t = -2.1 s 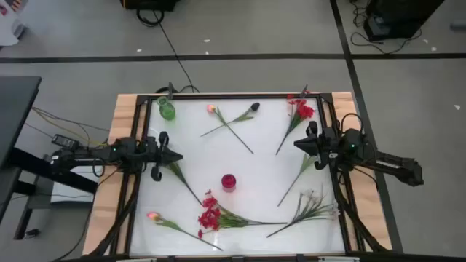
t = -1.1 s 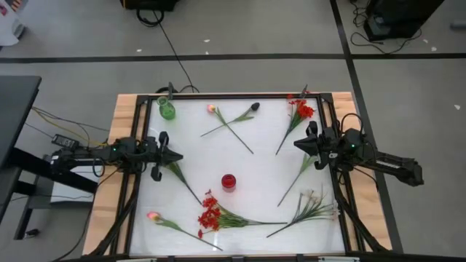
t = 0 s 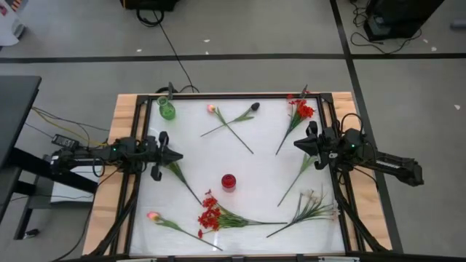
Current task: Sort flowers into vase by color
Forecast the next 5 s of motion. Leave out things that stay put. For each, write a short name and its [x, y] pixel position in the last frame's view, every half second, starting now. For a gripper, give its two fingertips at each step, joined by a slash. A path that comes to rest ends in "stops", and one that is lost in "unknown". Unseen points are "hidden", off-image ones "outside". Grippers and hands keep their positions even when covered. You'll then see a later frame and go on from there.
robot's left gripper: [183, 157]/[183, 158] [183, 155]/[182, 156] [181, 148]/[181, 149] [181, 145]/[181, 146] [176, 131]/[175, 132] [184, 141]/[184, 141] [186, 164]/[186, 164] [178, 178]/[179, 178] [177, 181]/[186, 178] [176, 177]/[184, 174] [178, 176]/[181, 176]
robot's right gripper: [294, 143]/[294, 142] [294, 143]/[294, 142] [303, 118]/[302, 118] [292, 116]/[292, 116] [277, 105]/[278, 105] [271, 99]/[271, 99] [275, 107]/[276, 107] [275, 110]/[276, 110] stops

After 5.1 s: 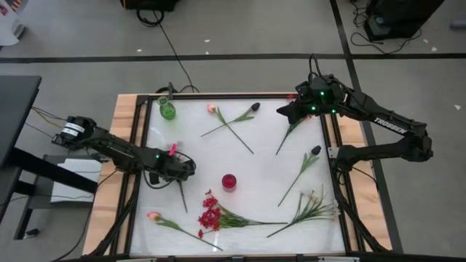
white flower bunch: [175, 171] [193, 140] [200, 122] [202, 123] [203, 124] [204, 124] [209, 118] [208, 115] [195, 107] [182, 102] [172, 92]
robot's left gripper: [180, 176]/[181, 175] [195, 150]/[195, 150] [206, 135]/[207, 136] [209, 138]/[209, 140] [209, 140]/[209, 141] [209, 138]/[209, 141] [210, 137]/[210, 145] [217, 140]/[217, 142] [212, 134]/[212, 134] [200, 128]/[200, 129] [198, 125]/[198, 125]
robot's right gripper: [277, 111]/[279, 110] [268, 111]/[270, 108] [233, 124]/[235, 116] [212, 140]/[214, 130] [206, 136]/[207, 129] [208, 132]/[208, 132] [213, 125]/[213, 124] [213, 125]/[213, 124] [232, 125]/[233, 117] [266, 128]/[267, 123] [277, 124]/[277, 119]

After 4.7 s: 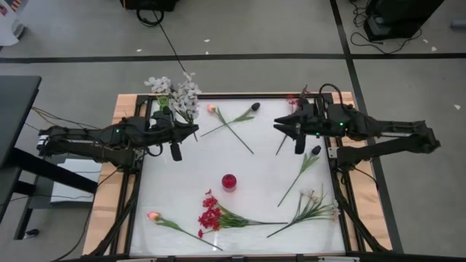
white flower bunch: [178, 100] [168, 87] [158, 74] [150, 64] [151, 68] [154, 72] [161, 79] [164, 84] stops
robot's left gripper: [198, 126]/[199, 127] [190, 116]/[190, 117] [166, 89]/[167, 90] [161, 84]/[162, 84] [163, 86]/[163, 86] [164, 89]/[166, 90] [164, 90]/[167, 91] [161, 95]/[173, 99] [162, 120]/[173, 123] [178, 136]/[186, 139] [200, 141]/[208, 141]

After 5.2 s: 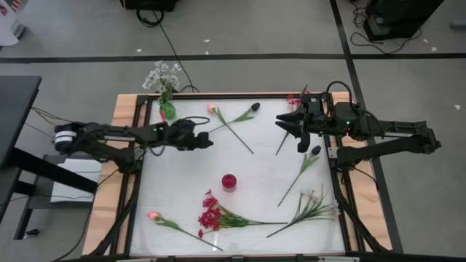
pink tulip: [229, 127] [229, 127] [229, 127] [229, 127] [228, 128] [228, 131] [233, 141] [234, 141] [230, 164] stops
black tulip: [233, 120] [233, 120] [233, 120] [233, 120] [233, 120] [234, 122] [239, 128] [239, 134] [245, 147] stops
robot's left gripper: [205, 145]/[214, 144] [220, 143]/[231, 141] [229, 136]/[236, 133] [230, 134]/[236, 129] [225, 128]/[228, 124] [221, 125]/[221, 125] [232, 138]/[232, 138] [233, 143]/[233, 143] [230, 141]/[230, 141] [238, 137]/[239, 138] [236, 142]/[240, 144]

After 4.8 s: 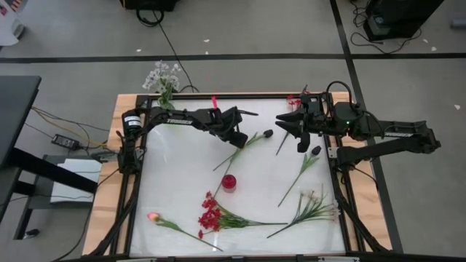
pink tulip: [229, 166] [229, 166] [228, 163] [233, 140] [241, 117] [226, 130] [214, 122] [211, 104] [218, 116] [191, 113] [162, 99]
black tulip: [245, 147] [245, 147] [245, 148] [248, 131] [252, 113] [250, 136] [245, 145] [231, 161] [228, 164] stops
red flower bunch: [231, 218] [231, 218] [226, 215] [221, 205] [220, 199] stops
robot's left gripper: [235, 140]/[238, 142] [236, 143]/[240, 146] [238, 147]/[239, 148] [252, 134]/[252, 135] [255, 94]/[255, 95] [241, 121]/[241, 122] [237, 115]/[237, 115] [230, 89]/[230, 89] [241, 106]/[242, 106] [206, 99]/[206, 99] [153, 77]/[153, 77]

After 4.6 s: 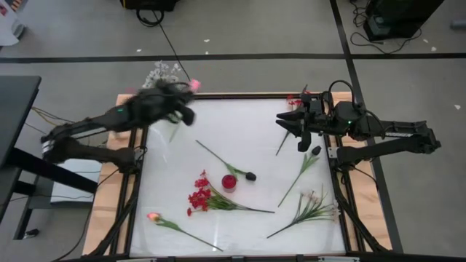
pink tulip: [183, 111] [157, 96] [130, 80] [133, 76] [139, 77] [150, 82] [156, 89] [160, 96] stops
robot's left gripper: [192, 91]/[192, 92] [146, 74]/[146, 74] [121, 59]/[121, 59] [130, 54]/[130, 54] [134, 58]/[136, 58] [143, 66]/[155, 67] [145, 74]/[159, 80] [147, 86]/[160, 92] [142, 88]/[155, 96] [160, 91]/[168, 103] [193, 99]/[198, 111]

